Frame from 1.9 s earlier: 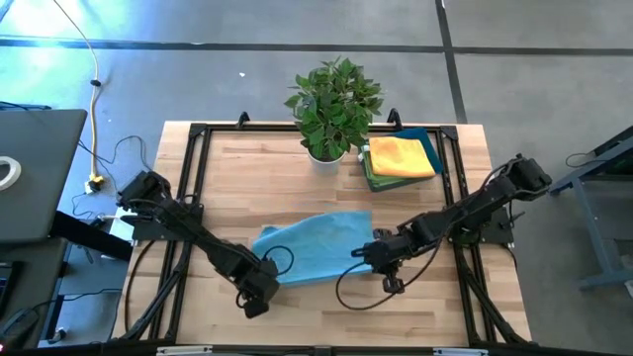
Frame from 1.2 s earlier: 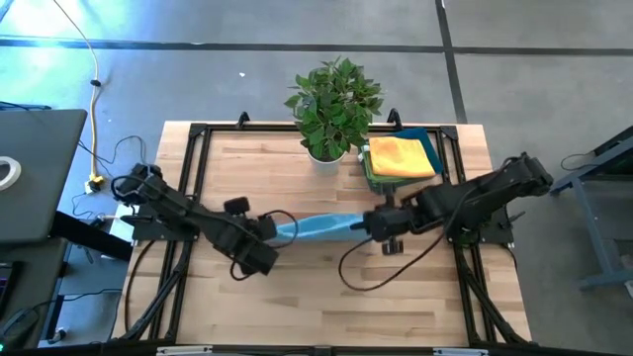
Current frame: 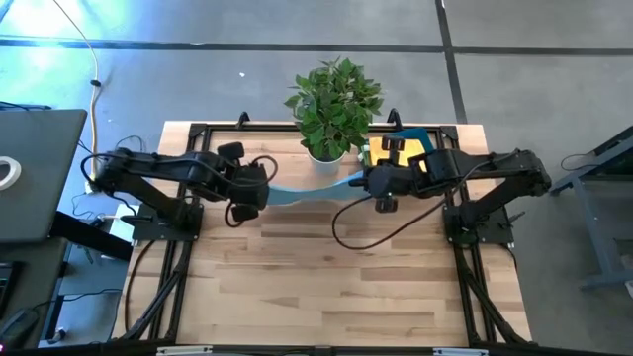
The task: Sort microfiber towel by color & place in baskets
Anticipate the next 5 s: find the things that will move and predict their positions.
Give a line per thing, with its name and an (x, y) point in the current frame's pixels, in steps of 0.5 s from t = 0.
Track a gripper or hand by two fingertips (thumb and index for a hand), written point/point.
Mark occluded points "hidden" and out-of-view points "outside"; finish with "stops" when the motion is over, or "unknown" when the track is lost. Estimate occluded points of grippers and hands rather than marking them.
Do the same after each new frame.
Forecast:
light blue microfiber towel: (312, 195) (312, 204) (312, 214) (313, 236) (316, 262) (317, 254) (317, 251) stops
robot's left gripper: (251, 179)/(251, 179) (250, 158)/(250, 158) (248, 211)/(248, 211) (254, 273)/(254, 273) (261, 299)/(261, 299) (262, 258)/(262, 258) (263, 237)/(263, 238) (266, 228)/(266, 229) (265, 225)/(267, 229) (253, 228)/(256, 238) (267, 247)/(267, 256)
robot's right gripper: (371, 169)/(371, 169) (370, 158)/(370, 158) (365, 209)/(365, 209) (371, 265)/(371, 265) (376, 287)/(376, 287) (372, 255)/(372, 255) (370, 240)/(370, 240) (371, 231)/(371, 231) (374, 233)/(376, 227) (371, 244)/(375, 237) (372, 251)/(379, 246)

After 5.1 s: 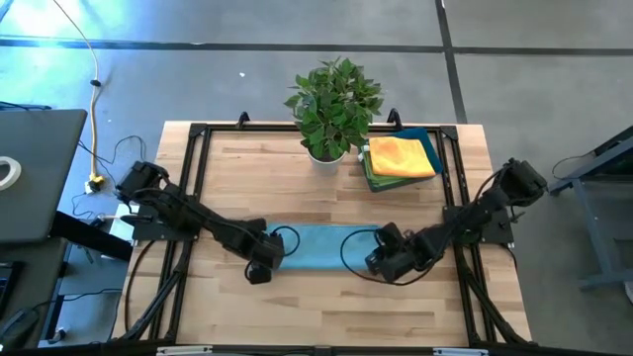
light blue microfiber towel: (318, 247) (322, 249) (325, 249) (338, 250) (350, 251) (363, 252) (357, 253) (352, 253) (345, 253) (338, 253) (335, 254)
robot's left gripper: (267, 250)/(267, 258) (273, 259)/(274, 267) (273, 259)/(274, 267) (278, 259)/(280, 267) (288, 260)/(290, 269) (287, 252)/(289, 261) (288, 250)/(290, 260) (290, 256)/(291, 267) (264, 244)/(263, 256) (249, 234)/(248, 246) (244, 230)/(244, 243)
robot's right gripper: (372, 252)/(379, 248) (375, 254)/(384, 251) (375, 257)/(385, 253) (376, 257)/(381, 255) (387, 254)/(387, 254) (421, 247)/(421, 247) (407, 258)/(407, 258) (375, 261)/(375, 261) (347, 259)/(347, 259) (324, 257)/(324, 257) (317, 261)/(319, 260)

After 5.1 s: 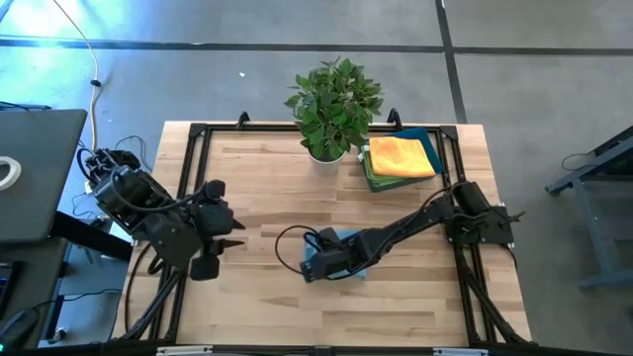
robot's left gripper: (245, 230)/(244, 242) (245, 228)/(245, 241) (246, 226)/(246, 239) (246, 224)/(247, 237) (249, 231)/(250, 243) (251, 236)/(252, 247) (248, 242)/(249, 253) stops
robot's right gripper: (314, 263)/(318, 262) (313, 276)/(318, 268) (327, 282)/(328, 272) (332, 280)/(332, 270) (348, 282)/(349, 272) (364, 263)/(367, 254) (383, 230)/(389, 222) (371, 233)/(379, 230) (352, 252)/(361, 250) stops

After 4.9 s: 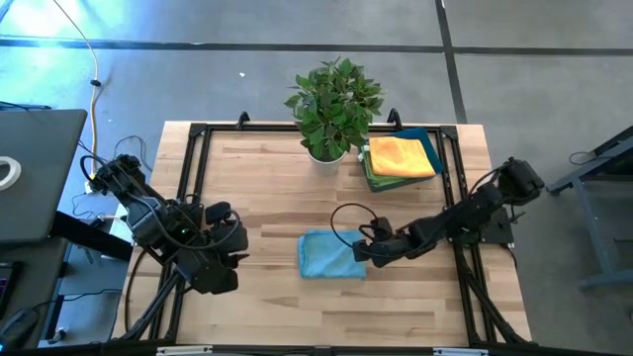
light blue microfiber towel: (331, 254) (331, 254) (331, 254) (331, 254) (331, 255) (333, 252) (341, 243) (353, 218) (369, 182) (381, 168) (392, 154)
robot's left gripper: (247, 243)/(248, 254) (246, 244)/(248, 255) (245, 243)/(246, 254) (245, 243)/(246, 254) (245, 243)/(247, 254) (245, 243)/(247, 254) (245, 242)/(246, 253) (241, 230)/(240, 242) (234, 193)/(236, 205) (236, 175)/(240, 185) (234, 160)/(238, 171)
robot's right gripper: (354, 250)/(365, 249) (353, 257)/(364, 255) (358, 256)/(369, 254) (358, 256)/(369, 254) (351, 258)/(362, 257) (354, 258)/(357, 257) (356, 253)/(357, 253) (369, 212)/(369, 212) (376, 163)/(376, 163) (393, 145)/(393, 145) (410, 138)/(410, 138)

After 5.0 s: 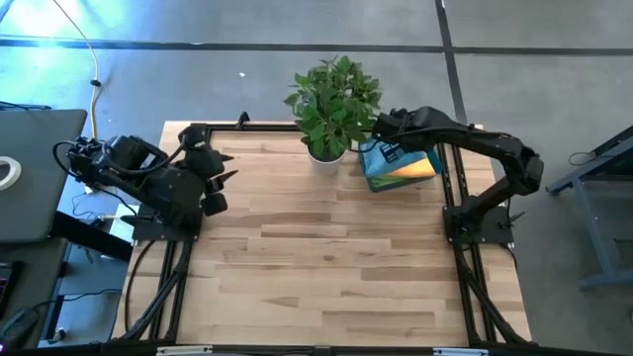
robot's left gripper: (234, 160)/(238, 171) (229, 143)/(233, 154) (229, 141)/(234, 151) (230, 147)/(235, 157) (230, 147)/(236, 156) (230, 152)/(236, 160) (231, 154)/(237, 162) (238, 157)/(244, 165) (267, 183)/(272, 191) (286, 200)/(286, 209) (257, 197)/(256, 206)
robot's right gripper: (410, 138)/(410, 138) (415, 148)/(415, 148) (414, 154)/(422, 148) (417, 145)/(426, 139) (392, 174)/(397, 167) (400, 173)/(404, 167) (393, 176)/(396, 170) (391, 180)/(395, 175) (390, 190)/(394, 185) stops

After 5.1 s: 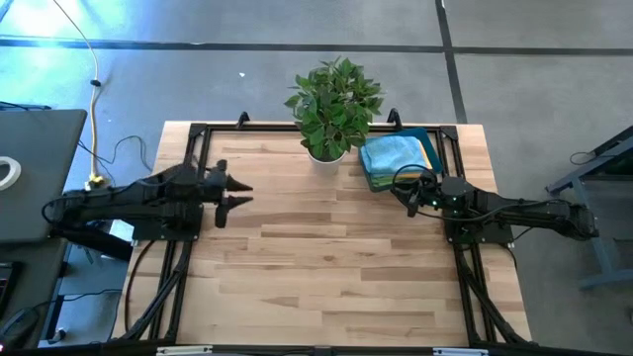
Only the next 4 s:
human hand: outside outside outside outside outside (2, 306)/(27, 293) (2, 314)/(24, 304) (1, 323)/(21, 316) (1, 328)/(19, 322)
robot's left gripper: (254, 192)/(254, 201) (245, 176)/(246, 183) stops

